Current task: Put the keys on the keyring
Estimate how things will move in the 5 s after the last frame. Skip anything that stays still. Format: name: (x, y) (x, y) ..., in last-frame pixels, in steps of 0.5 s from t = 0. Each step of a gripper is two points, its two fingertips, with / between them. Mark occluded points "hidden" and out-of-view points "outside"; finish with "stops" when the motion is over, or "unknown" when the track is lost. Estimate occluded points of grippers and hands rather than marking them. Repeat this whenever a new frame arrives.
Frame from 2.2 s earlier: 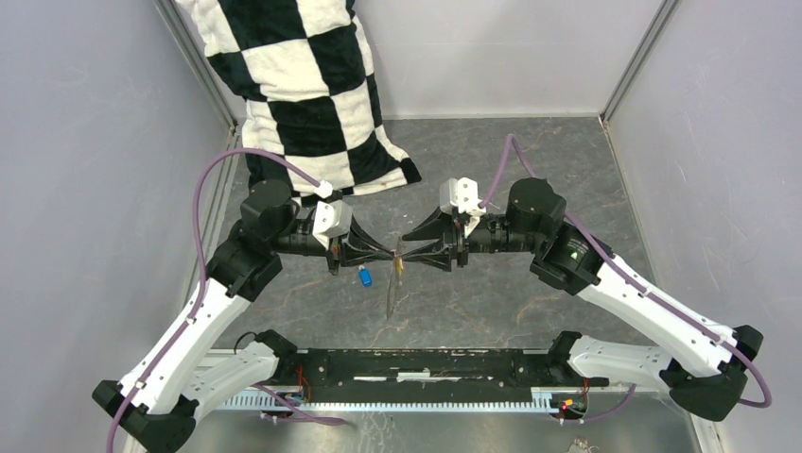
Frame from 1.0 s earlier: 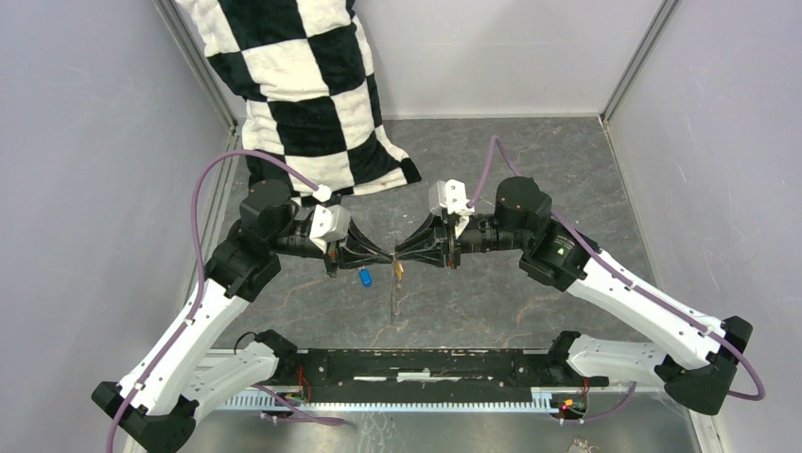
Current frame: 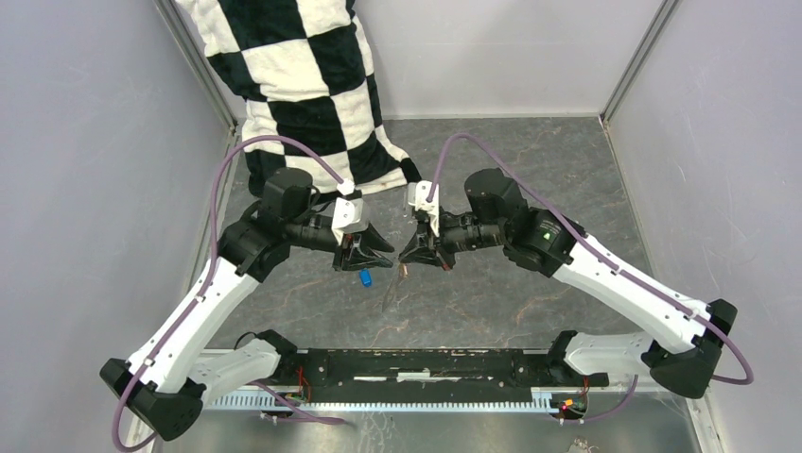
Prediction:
large flat metal keyring: (393, 283) (393, 282) (393, 281) (393, 278) (396, 266) (399, 253) (398, 246) (391, 248) (400, 251) (389, 253) (389, 258)
yellow-headed key: (405, 269) (403, 268) (402, 267) (401, 264) (403, 251) (405, 238) (405, 232) (400, 240) (404, 240) (403, 245) (404, 251)
robot's left gripper: (394, 252)/(393, 263) (393, 260)/(392, 264) (393, 263)/(393, 263) (396, 255)/(396, 255) (399, 222)/(399, 222) (400, 219)/(400, 219) (400, 220)/(400, 220) (401, 224)/(401, 224) (401, 224)/(401, 224) (402, 230)/(402, 230) (402, 231)/(402, 231)
robot's right gripper: (400, 258)/(400, 258) (396, 259)/(396, 259) (393, 259)/(393, 259) (407, 245)/(414, 218) (410, 251)/(417, 227) (406, 236)/(412, 218) (410, 225)/(410, 225) (407, 238)/(407, 238) (409, 244)/(412, 226) (406, 232)/(408, 218) (403, 228)/(403, 228)

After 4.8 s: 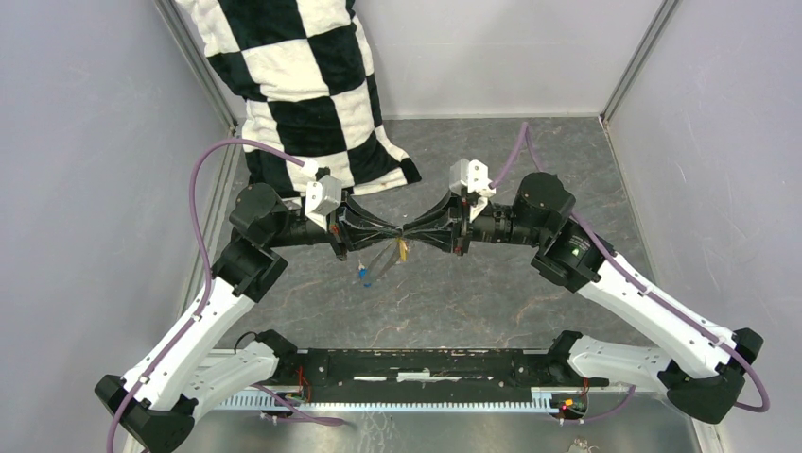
large flat metal keyring: (387, 254) (392, 265) (402, 276) (402, 279) (401, 278) (405, 257) (404, 240) stops
yellow-headed key: (403, 249) (406, 254) (411, 264) (409, 265) (405, 268) (409, 245) (410, 227) (408, 219) (410, 213) (412, 220) (409, 233)
robot's left gripper: (402, 230)/(402, 230) (402, 239)/(401, 248) (400, 250)/(399, 260) (403, 251)/(403, 254) (401, 257)/(401, 257) (404, 235)/(404, 235) (404, 215)/(404, 215) stops
robot's right gripper: (403, 231)/(404, 227) (405, 235)/(405, 235) (408, 247)/(408, 247) (404, 251)/(404, 251) (402, 252)/(402, 248) (426, 235)/(433, 209) (416, 247)/(421, 225) (405, 235)/(410, 216) (410, 216)/(413, 209) (413, 215)/(413, 215) (407, 233)/(407, 233)

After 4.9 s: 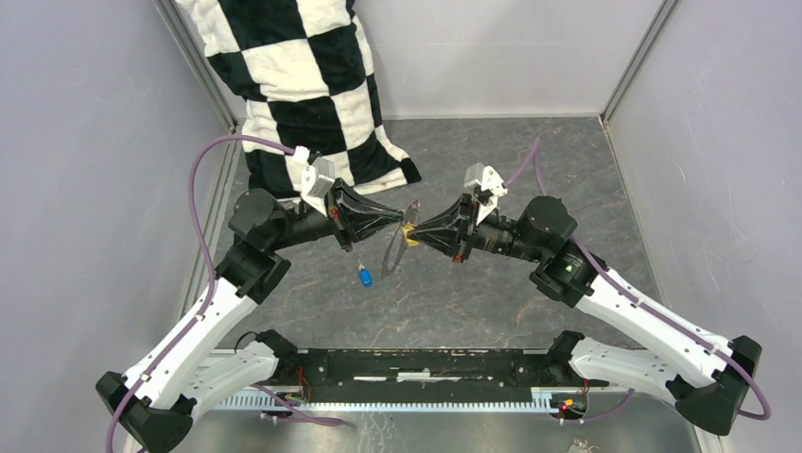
large flat metal keyring: (400, 239) (400, 241) (399, 245) (398, 250) (405, 246) (406, 260) (404, 272) (402, 275) (404, 268) (406, 262) (406, 261)
yellow-headed key: (410, 233) (407, 232) (407, 234) (406, 238) (408, 243) (411, 251) (409, 257) (405, 262) (406, 260) (410, 250) (409, 252)
robot's left gripper: (402, 212)/(402, 212) (401, 214)/(401, 214) (402, 221)/(402, 221) (402, 223)/(402, 223) (403, 230)/(403, 235) (402, 237)/(402, 245) (403, 244)/(403, 248) (400, 249)/(400, 249) (400, 252)/(400, 252) (405, 236)/(405, 236) (405, 236)/(405, 236)
robot's right gripper: (408, 232)/(408, 232) (410, 235)/(413, 222) (406, 222)/(409, 211) (403, 223)/(403, 223) (404, 230)/(404, 230) (408, 239)/(408, 239) (405, 243)/(405, 243) (401, 247)/(401, 247) (406, 246)/(408, 233) (415, 257)/(420, 234) (410, 242)/(410, 242)

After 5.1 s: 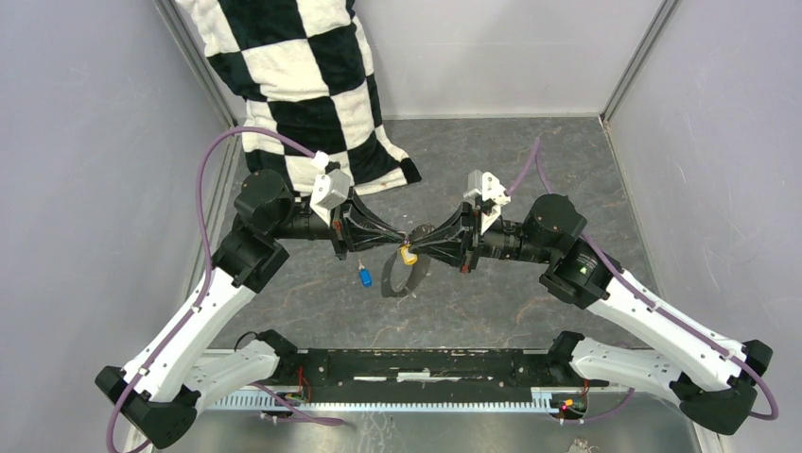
large flat metal keyring: (406, 260) (404, 255) (402, 249) (400, 239) (397, 223) (399, 213) (401, 217) (394, 218) (392, 224) (393, 232) (390, 246)
yellow-headed key: (409, 254) (408, 243) (408, 232) (406, 220) (401, 204) (398, 203) (402, 202) (398, 199) (399, 200) (399, 209) hidden
robot's left gripper: (405, 238)/(405, 238) (404, 241)/(404, 241) (403, 239)/(403, 239) (397, 203)/(397, 203) (392, 193)/(392, 193) (379, 182)/(398, 212) (369, 216)/(378, 260) (382, 247)/(376, 273) (388, 251)/(386, 256) (390, 254)/(389, 255) (381, 252)/(381, 256)
robot's right gripper: (410, 243)/(410, 243) (409, 244)/(409, 244) (409, 242)/(412, 233) (419, 251)/(433, 214) (398, 255)/(413, 221) (412, 222)/(412, 222) (413, 227)/(413, 227) (405, 225)/(405, 225) (403, 230)/(403, 230) (403, 236)/(405, 235) (418, 227)/(424, 209)

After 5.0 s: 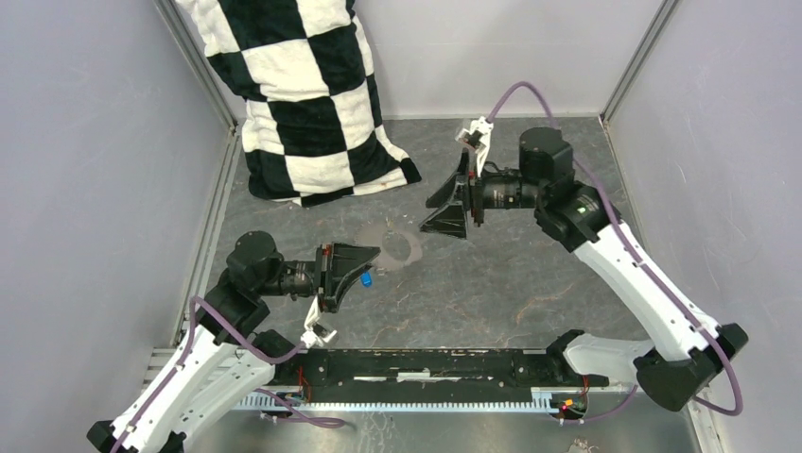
large flat metal keyring: (390, 248) (391, 258) (381, 267) (386, 253) (400, 225) (400, 216) (401, 207) (401, 210) (401, 213) (407, 237) (409, 243)
yellow-headed key: hidden (385, 292) (377, 293) (382, 275) (396, 247) (398, 243) (400, 238) (396, 239) (396, 239) (426, 281) (431, 283)
robot's left gripper: (381, 253)/(381, 257) (386, 245)/(385, 254) (387, 248)/(387, 257) (386, 218)/(387, 266) (375, 201)/(385, 238) (402, 211)/(408, 225) (400, 199)/(406, 208) (403, 202)/(403, 202) (399, 198)/(399, 198) (390, 204)/(390, 204) (390, 220)/(390, 220)
robot's right gripper: (420, 226)/(426, 204) (430, 252)/(432, 207) (404, 274)/(402, 241) (407, 250)/(407, 250) (422, 218)/(422, 218) (416, 214)/(416, 214) (415, 215)/(415, 215) (412, 215)/(412, 215) (410, 216)/(410, 216) (392, 247)/(400, 228) (397, 281)/(404, 240)

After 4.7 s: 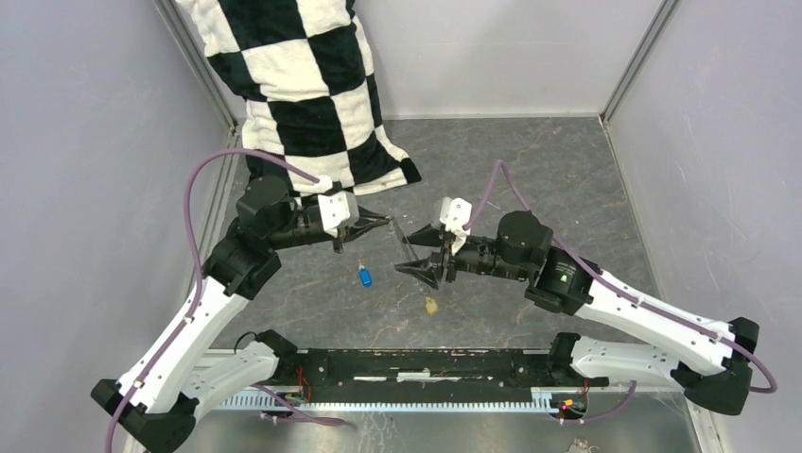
large flat metal keyring: (409, 250) (409, 236) (403, 235) (390, 268) (387, 286) (391, 284) (387, 283) (384, 283) (392, 282) (392, 287) (390, 290)
yellow-headed key: (431, 304) (430, 263) (411, 261) (392, 292) (396, 309) (397, 316) (383, 319) hidden (396, 307) (385, 318) (393, 318)
robot's left gripper: (389, 220)/(389, 220) (392, 216)/(392, 216) (381, 212)/(381, 212) (390, 250)/(390, 250) (388, 266)/(388, 266) (385, 266)/(385, 266) (386, 266)/(386, 266) (385, 267)/(385, 267) (386, 259)/(384, 273) (385, 250)/(385, 266) (386, 261)/(386, 271)
robot's right gripper: (395, 264)/(402, 239) (393, 276)/(406, 232) (403, 248)/(428, 213) (420, 251)/(437, 210) (403, 275)/(413, 231) (393, 272)/(395, 251) (388, 271)/(388, 258) (385, 266)/(385, 262) stops

